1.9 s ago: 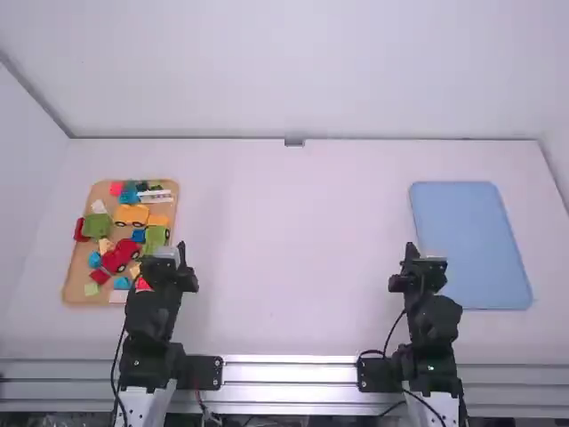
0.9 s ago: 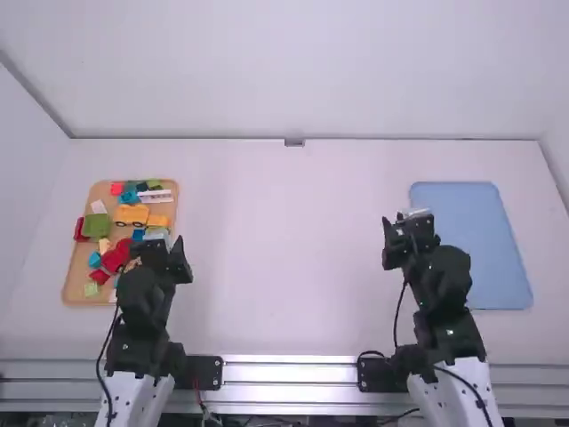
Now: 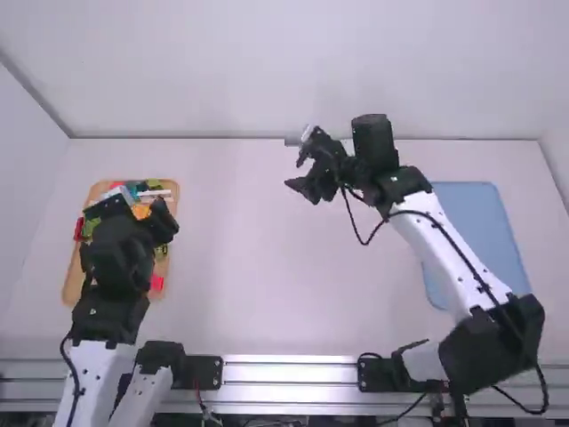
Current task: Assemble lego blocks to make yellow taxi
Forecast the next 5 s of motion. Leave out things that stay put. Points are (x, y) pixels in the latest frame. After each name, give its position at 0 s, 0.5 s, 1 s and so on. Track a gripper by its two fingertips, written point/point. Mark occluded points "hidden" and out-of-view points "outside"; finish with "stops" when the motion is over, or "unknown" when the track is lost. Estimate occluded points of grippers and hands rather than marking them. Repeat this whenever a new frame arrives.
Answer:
yellow wheeled car base: (132, 215) (132, 215) (132, 215) (132, 215) (132, 215) (132, 215) (132, 215) (133, 216) hidden hidden (241, 215)
robot's left gripper: (129, 214)/(162, 200) (124, 184)/(163, 161) (110, 196)/(138, 168) (129, 219)/(148, 193) (134, 227)/(145, 206) (130, 228)/(140, 203) (131, 226)/(140, 201) (137, 227)/(142, 213) (128, 224)/(138, 208) (152, 205)/(171, 195) (232, 229)/(248, 238)
robot's right gripper: (286, 182)/(301, 153) (252, 203)/(250, 161) (250, 189)/(253, 148) (254, 186)/(262, 148) (264, 179)/(275, 141) (264, 181)/(275, 144) (264, 181)/(275, 145) (264, 182)/(275, 145) (263, 184)/(272, 146) (250, 207)/(249, 166) (257, 202)/(255, 160)

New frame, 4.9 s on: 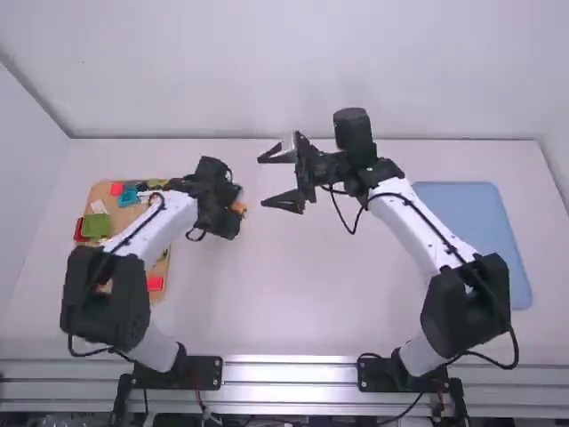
yellow wheeled car base: (231, 206) (283, 252) (283, 259) stops
robot's left gripper: (216, 223)/(235, 229) (269, 244)/(273, 262) (275, 244)/(274, 277) (258, 222)/(267, 253) (143, 210)/(178, 201) (89, 265)/(112, 228) (92, 271)/(120, 238) (118, 265)/(151, 254) (126, 257)/(145, 267) (137, 259)/(149, 269) (129, 266)/(142, 277)
robot's right gripper: (263, 203)/(258, 162) (272, 195)/(284, 150) (274, 203)/(290, 163) (275, 203)/(289, 163) (241, 198)/(249, 158) (212, 203)/(214, 162) (213, 203)/(216, 162) (214, 202)/(217, 161) (228, 187)/(235, 149) (224, 185)/(230, 145) (224, 178)/(232, 139)

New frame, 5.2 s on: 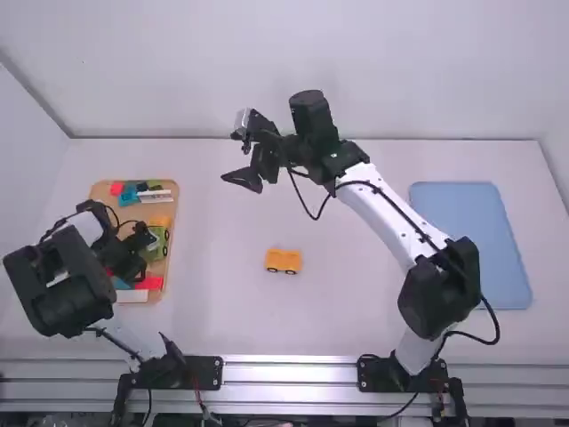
small pale yellow block: hidden hidden hidden hidden (162, 231) (167, 192) (223, 177) (238, 171) (247, 167) (248, 165) (258, 159)
green wheeled car base: (156, 243) (156, 243) (156, 243) (157, 234) (158, 228) (158, 229) (158, 229) hidden hidden hidden hidden
deep yellow rectangular block: (158, 221) (158, 221) (158, 221) (160, 212) (161, 207) (161, 207) hidden hidden hidden hidden hidden
robot's left gripper: (130, 269)/(143, 279) (130, 266)/(140, 275) (133, 268)/(141, 275) (137, 267)/(146, 271) (158, 238)/(165, 242) (165, 199)/(171, 206) (223, 175)/(227, 188) (251, 174)/(254, 187) (250, 167)/(253, 179) (250, 166)/(252, 178) (246, 167)/(258, 198)
robot's right gripper: (223, 177)/(231, 137) (223, 177)/(231, 137) (224, 175)/(232, 136) (224, 175)/(233, 136) (225, 178)/(234, 139) (227, 178)/(235, 138) (262, 202)/(253, 163) (258, 192)/(247, 154) (245, 178)/(240, 155) (244, 173)/(241, 161) (245, 150)/(247, 140)

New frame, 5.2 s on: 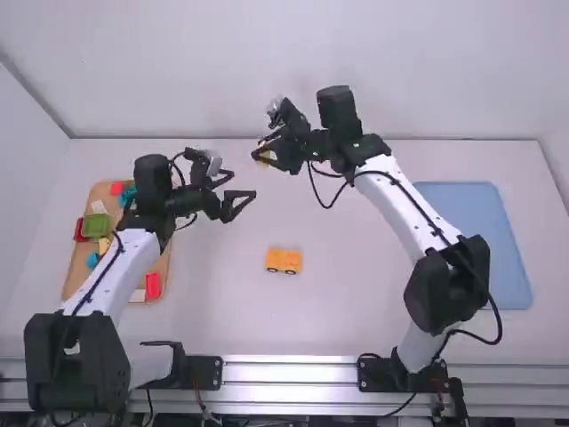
small pale yellow block: (264, 156) (264, 161) (263, 167) (260, 172) (252, 174) (250, 173) (250, 173) (248, 179) (244, 187) hidden hidden
robot's left gripper: (233, 174)/(254, 193) (240, 173)/(257, 201) (251, 163)/(259, 200) (253, 162)/(260, 197) (255, 169)/(259, 192) (256, 172)/(258, 192) (256, 174)/(257, 186) (255, 181)/(258, 189) (237, 211)/(246, 212) (229, 248)/(239, 247) (236, 249)/(246, 246)
robot's right gripper: (254, 154)/(259, 147) (251, 167)/(255, 158) (260, 175)/(259, 165) (255, 177)/(252, 165) (248, 180)/(245, 168) (246, 178)/(244, 166) (246, 179)/(243, 168) (247, 184)/(246, 143) (270, 157)/(300, 130) (287, 162)/(325, 145) (297, 189)/(331, 164)

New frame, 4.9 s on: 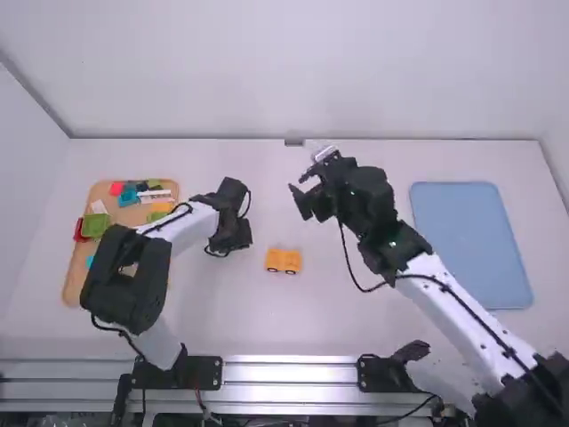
robot's left gripper: (235, 246)/(245, 244) (240, 259)/(247, 252) (248, 257)/(249, 247) (248, 273)/(251, 240) (222, 215)/(253, 195) (217, 193)/(241, 219) (238, 220)/(235, 256) (241, 233)/(243, 266) (242, 237)/(241, 269) (243, 250)/(242, 266) (245, 250)/(245, 260)
robot's right gripper: (291, 186)/(326, 160) (307, 197)/(339, 174) (306, 198)/(337, 175) (304, 199)/(334, 175) (303, 200)/(333, 175) (309, 198)/(340, 174) (298, 204)/(328, 178) (296, 207)/(325, 181) (294, 209)/(323, 182) (288, 207)/(316, 180) (292, 211)/(320, 186)

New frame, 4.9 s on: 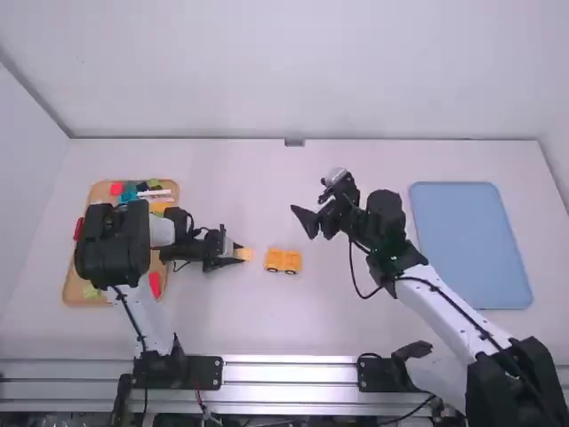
small pale yellow block: (244, 254) (245, 253) (245, 253) (245, 253) (246, 256) (246, 256) (246, 256) (246, 252) (269, 254) (278, 258) (279, 256)
robot's left gripper: (244, 249)/(244, 260) (245, 245)/(244, 262) (251, 240)/(251, 269) (244, 242)/(246, 264) (250, 252)/(250, 263) (249, 250)/(249, 268) (248, 253)/(248, 262) (248, 248)/(247, 258) (277, 248)/(274, 258) (278, 255)/(276, 265) (278, 252)/(278, 262)
robot's right gripper: (292, 208)/(320, 182) (293, 221)/(318, 193) (291, 224)/(315, 195) (291, 224)/(315, 195) (291, 224)/(315, 195) (291, 224)/(315, 195) (291, 224)/(315, 195) (291, 249)/(307, 214) (286, 278)/(298, 243) (278, 271)/(284, 238) (277, 271)/(279, 245)

